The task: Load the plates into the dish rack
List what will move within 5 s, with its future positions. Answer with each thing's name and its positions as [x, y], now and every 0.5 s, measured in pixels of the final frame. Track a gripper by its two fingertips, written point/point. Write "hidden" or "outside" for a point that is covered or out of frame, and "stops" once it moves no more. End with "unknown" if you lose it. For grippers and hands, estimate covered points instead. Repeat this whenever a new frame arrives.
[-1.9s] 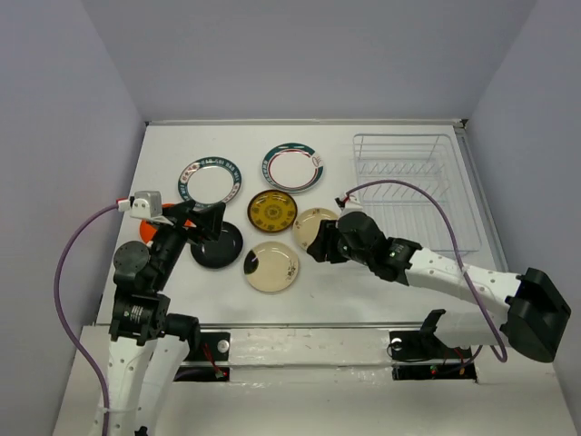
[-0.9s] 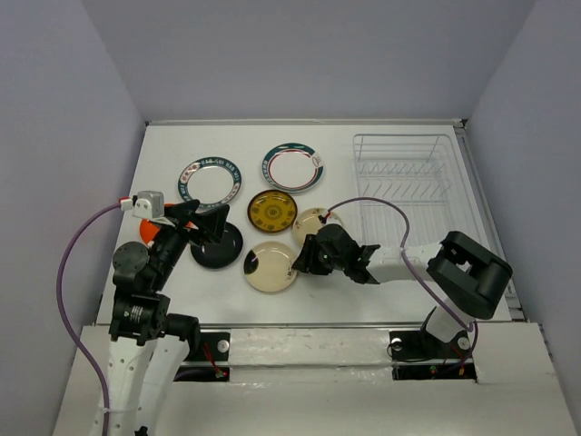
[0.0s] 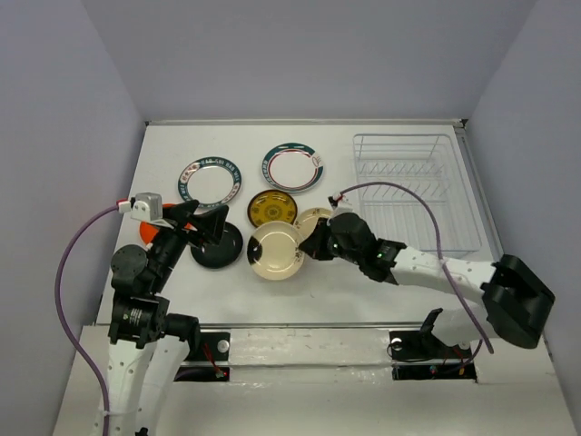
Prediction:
cream plate with black patch: [276, 251] [369, 160] hidden [373, 170] [371, 176] [371, 176] [371, 176] [371, 176] [371, 176] hidden [371, 176]
black plate: [217, 244] [217, 244] [217, 244] [217, 244] [217, 244] [217, 244] [217, 244] [217, 245] [220, 246] [295, 163] [391, 139]
robot's left gripper: [198, 199]/[226, 204] [197, 199]/[225, 204] [198, 199]/[226, 205] [198, 198]/[226, 204] [198, 198]/[226, 204] [197, 198]/[225, 204] [174, 202]/[203, 195] [172, 203]/[202, 195] [173, 203]/[202, 196] [176, 203]/[206, 196] [182, 203]/[211, 198]
robot's right gripper: [301, 243]/[301, 243] [410, 144]/[410, 144] [404, 150]/[404, 150] [395, 159]/[395, 159] [384, 165]/[391, 165] [368, 154]/[383, 154] [257, 217]/[267, 216] [234, 252]/[241, 253] [239, 246]/[239, 246] [289, 185]/[289, 185] [446, 133]/[446, 133]

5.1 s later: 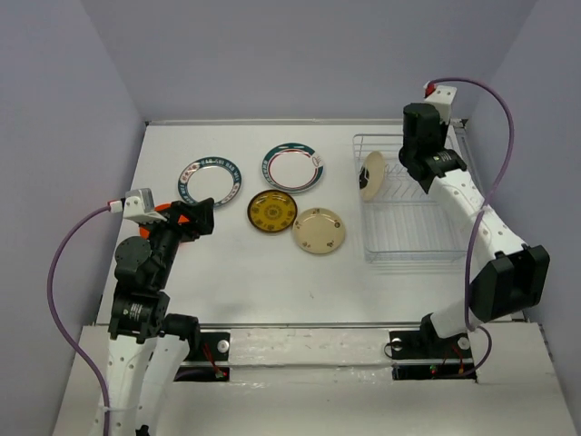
black plate: [410, 140] [396, 155] [390, 167] [383, 175] [383, 175] [383, 175] [383, 175] [383, 175] [383, 175] hidden [383, 175]
white plate with lettered green rim: [210, 182] [210, 182] [210, 182] [210, 182] [210, 182] [210, 182] [210, 182] [209, 182] [228, 164] [325, 98] [432, 125]
robot's right gripper: [439, 137]/[439, 137] [419, 154]/[419, 154] [410, 163]/[410, 163] [393, 172]/[407, 172] [347, 148]/[366, 149] [249, 184]/[259, 186] [234, 189]/[243, 192] [232, 189]/[235, 190] [240, 177]/[240, 177] [382, 96]/[382, 96] [451, 133]/[451, 133]

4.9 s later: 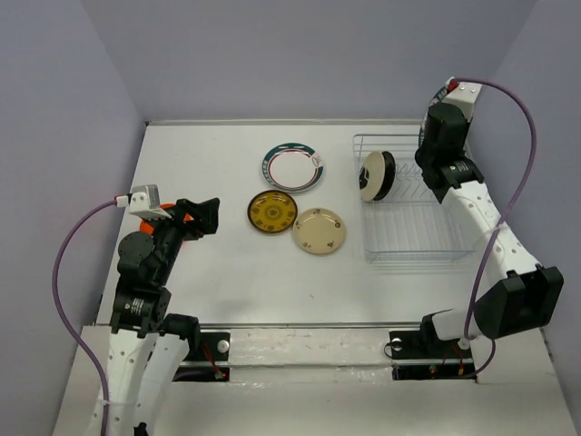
white plate with lettered green rim: [437, 119] [413, 151] [400, 167] stops
orange plate: [165, 226] [165, 226] [165, 226] [165, 226] [165, 226] [165, 226] [165, 226] [165, 226] [165, 226] [166, 225] [169, 214]
robot's left gripper: [189, 202]/[217, 198] [190, 202]/[218, 197] [190, 202]/[218, 197] [190, 202]/[218, 197] [189, 201]/[216, 195] [161, 190]/[191, 180] [155, 199]/[180, 182] [131, 257]/[137, 231] [149, 263]/[151, 239] [157, 250]/[158, 235] [161, 237]/[161, 237]
robot's right gripper: [460, 128]/[460, 128] [432, 157]/[432, 157] [417, 165]/[417, 165] [404, 168]/[422, 170] [321, 167]/[330, 166] [210, 217]/[219, 216] [216, 221]/[225, 220] [246, 218]/[254, 213] [251, 219]/[260, 213] [249, 223]/[257, 218] [250, 223]/[259, 218]

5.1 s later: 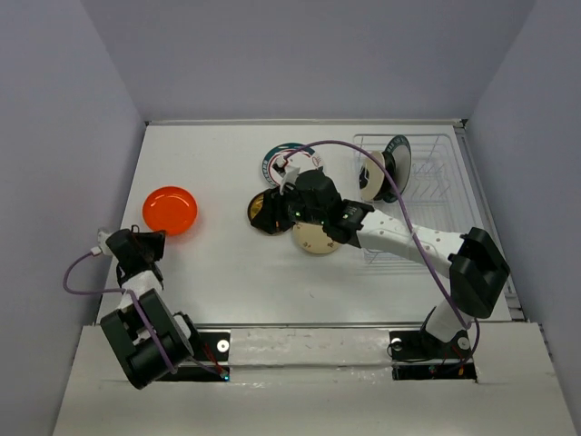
orange plate: [170, 211] [231, 196] [268, 196] [297, 179] [438, 134] [441, 148] [417, 161] [410, 170] [403, 176] stops
robot's left gripper: [162, 231]/[162, 231] [213, 212]/[213, 212] [243, 210]/[243, 210] [243, 205]/[260, 200] [222, 197]/[246, 202] [220, 199]/[246, 206] [221, 201]/[247, 206] [220, 203]/[246, 204] [230, 213]/[251, 208] [241, 221]/[258, 213] [248, 220]/[256, 216]
robot's right gripper: [250, 223]/[260, 217] [276, 201]/[293, 196] [284, 206]/[297, 200] [312, 186]/[312, 186] [461, 147]/[461, 147] [452, 161]/[452, 161] [428, 167]/[428, 167] [422, 172]/[423, 172] [422, 170]/[439, 174] [409, 165]/[425, 170] [373, 190]/[387, 192]

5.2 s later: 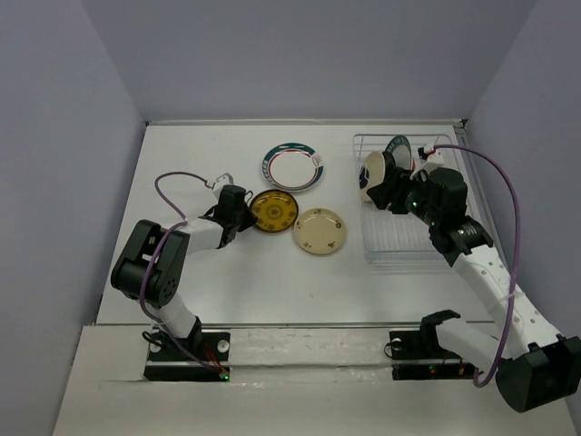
yellow patterned plate with brown rim: [274, 211] [272, 209] [279, 206] [300, 195] [413, 118] hidden hidden [411, 175] stops
robot's left gripper: [252, 216]/[253, 215] [239, 206]/[239, 206] [256, 209]/[256, 209] [249, 211]/[265, 209] [225, 199]/[252, 203] [224, 207]/[252, 211] [225, 207]/[254, 211] [237, 211]/[263, 211] [270, 234]/[291, 232] [290, 222]/[301, 221] [305, 219]/[305, 219]
robot's right gripper: [367, 190]/[379, 191] [324, 211]/[342, 208] [298, 211]/[313, 207] [309, 194]/[309, 194] [446, 124]/[446, 124] [453, 142]/[453, 142] [436, 164]/[436, 164] [423, 173]/[444, 177] [440, 156]/[461, 164] [393, 178]/[409, 181] [378, 185]/[392, 187]

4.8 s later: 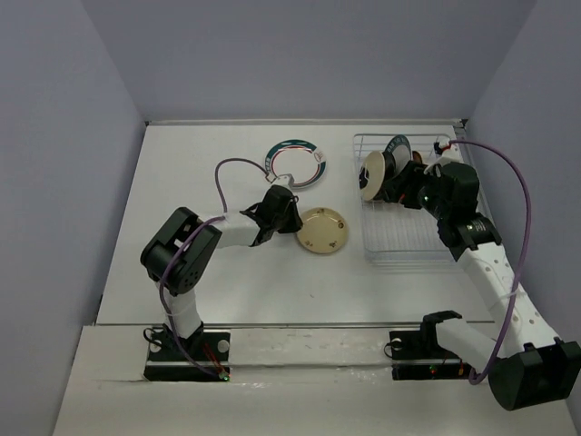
cream plate with small flower motifs: [322, 231] [312, 219] [307, 209] [324, 189] [382, 142] hidden hidden [421, 175] stops
robot's left gripper: [300, 223]/[302, 222] [289, 209]/[289, 209] [280, 200]/[280, 200] [270, 199]/[281, 199] [236, 199]/[265, 203] [229, 211]/[259, 216] [229, 211]/[258, 216] [230, 210]/[260, 212] [256, 202]/[284, 197] [255, 176]/[272, 167] [272, 169]/[276, 166]
robot's right gripper: [382, 183]/[396, 185] [345, 199]/[364, 197] [330, 209]/[338, 206] [325, 203]/[326, 202] [429, 141]/[429, 141] [466, 148]/[466, 148] [456, 162]/[456, 162] [438, 173]/[449, 174] [449, 157]/[469, 165] [407, 173]/[424, 177] [389, 182]/[403, 183]

